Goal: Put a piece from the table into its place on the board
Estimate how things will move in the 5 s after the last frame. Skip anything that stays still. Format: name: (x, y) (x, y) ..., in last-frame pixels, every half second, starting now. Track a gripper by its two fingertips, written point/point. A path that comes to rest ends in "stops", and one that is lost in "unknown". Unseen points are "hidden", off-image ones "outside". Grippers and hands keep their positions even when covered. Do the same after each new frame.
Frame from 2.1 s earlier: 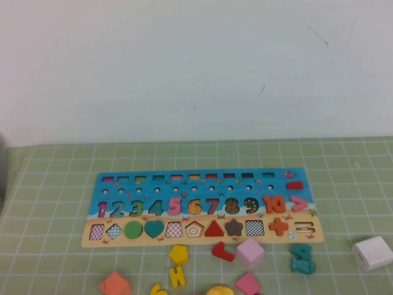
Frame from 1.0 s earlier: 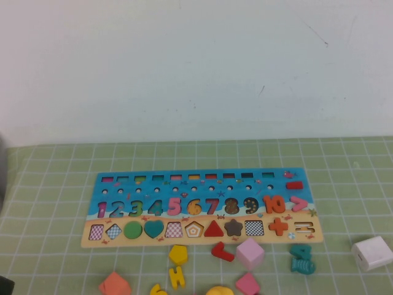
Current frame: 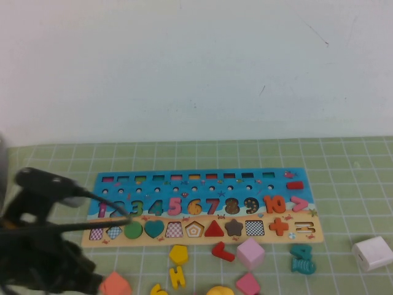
yellow number 6 piece: (158, 293) (158, 293) (158, 293) hidden hidden (158, 286) (192, 202) (195, 206) (191, 207) (196, 206) (194, 206)
robot's left gripper: (86, 272)/(86, 272) outside outside outside outside (151, 290)/(167, 290) (187, 202)/(202, 204) (191, 210)/(204, 212) (185, 212)/(197, 214) (192, 206)/(205, 208) (188, 209)/(200, 212)

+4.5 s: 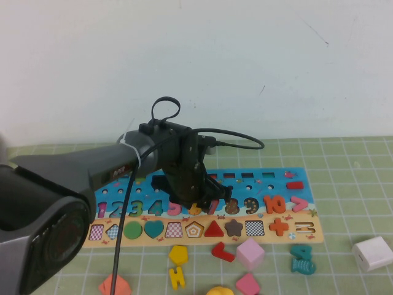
robot's left gripper: (192, 206)/(205, 208) (188, 209)/(200, 212) (187, 210)/(200, 213) (184, 209)/(201, 213) (183, 206)/(193, 209) (190, 206)/(192, 207) (192, 192)/(192, 192) (194, 184)/(194, 184) (196, 192)/(196, 192) (197, 182)/(197, 182) (196, 183)/(196, 183)

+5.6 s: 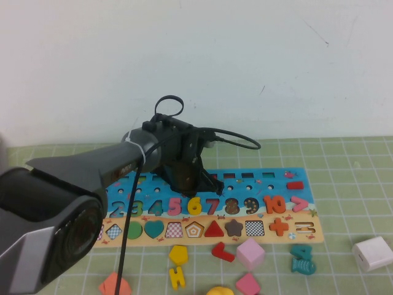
robot's left gripper: (191, 194)/(191, 194) (187, 142)/(187, 142) (181, 150)/(181, 150) (99, 208)/(99, 208) outside outside outside outside outside stops

